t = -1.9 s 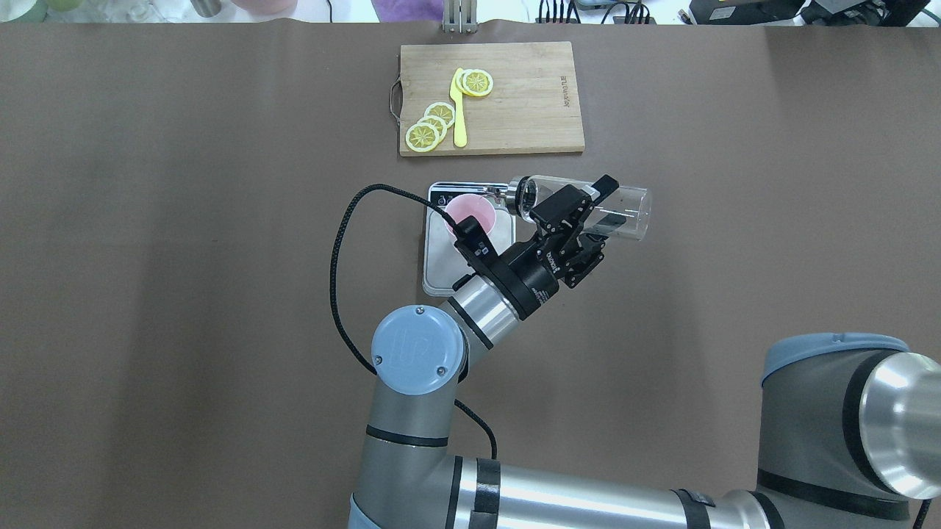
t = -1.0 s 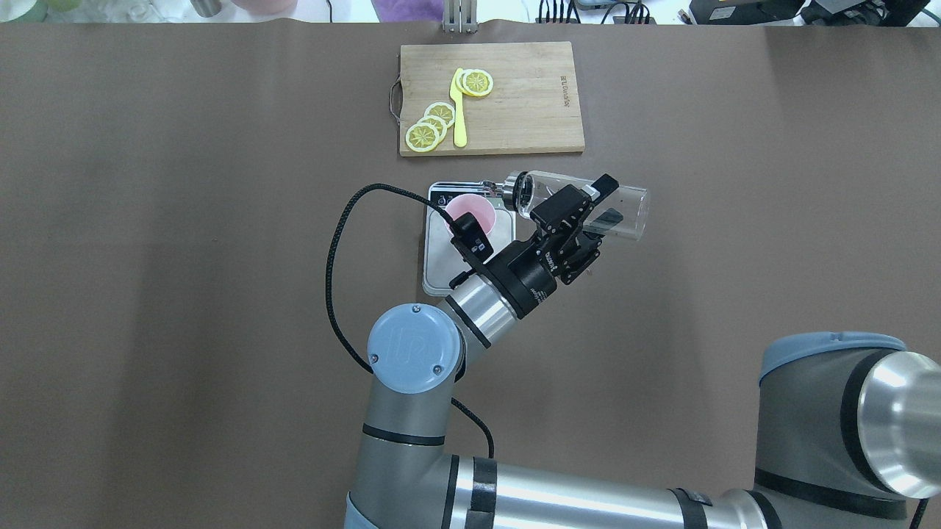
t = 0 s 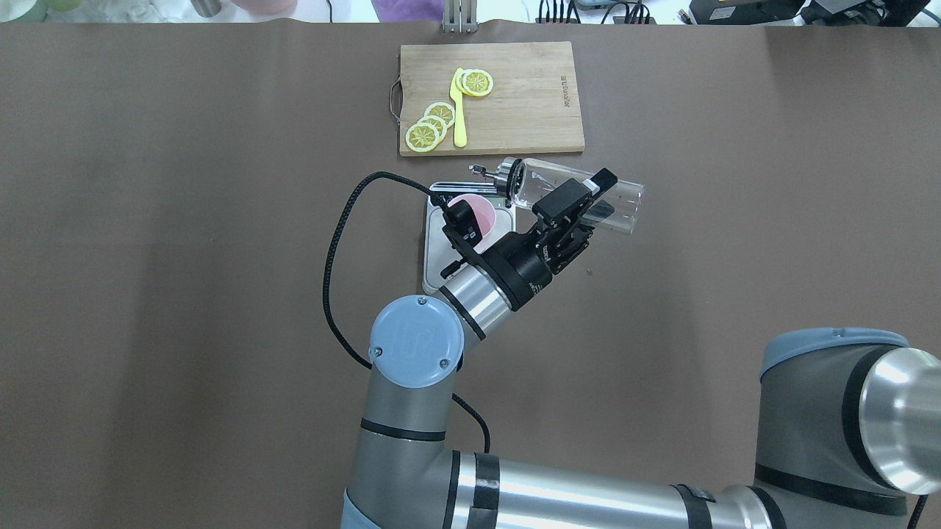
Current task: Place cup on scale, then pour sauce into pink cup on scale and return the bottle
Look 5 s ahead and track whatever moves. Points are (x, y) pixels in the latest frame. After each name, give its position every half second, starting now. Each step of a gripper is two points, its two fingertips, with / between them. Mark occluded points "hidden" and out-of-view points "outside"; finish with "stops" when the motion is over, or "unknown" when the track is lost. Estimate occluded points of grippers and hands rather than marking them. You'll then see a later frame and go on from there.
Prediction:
clear glass sauce bottle with metal spout: (572, 193) (594, 190) (624, 184) (650, 164) (674, 141) (711, 126) (733, 133) (747, 149) (762, 165) (769, 173) (776, 181)
black two-finger gripper: (610, 173)/(610, 207) (639, 176)/(625, 206) (671, 172)/(651, 202) (700, 156)/(673, 183) (726, 138)/(692, 160) (746, 122)/(710, 140) (757, 132)/(721, 148) (766, 152)/(729, 166) (774, 172)/(738, 184) (777, 181)/(740, 191) (779, 188)/(742, 197)

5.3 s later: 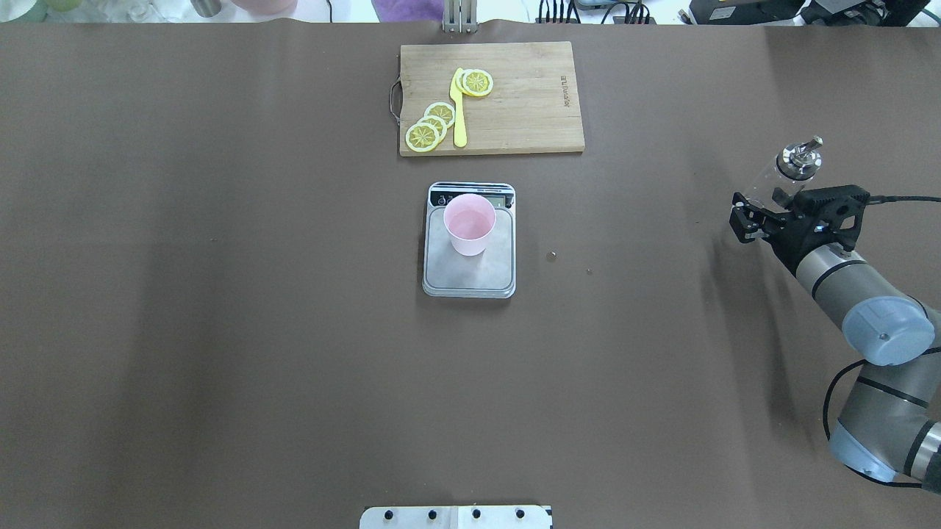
clear glass sauce bottle with metal spout: (779, 185) (768, 195) (764, 200) stops
black two-finger gripper: (781, 193)/(743, 200) (772, 201)/(733, 205) (768, 206)/(729, 210) (766, 209)/(727, 213) (770, 213)/(718, 218) (770, 216)/(718, 220) (774, 233)/(719, 240) (776, 252)/(720, 260) (792, 269)/(735, 278) (840, 275)/(783, 287) (887, 272)/(832, 285)

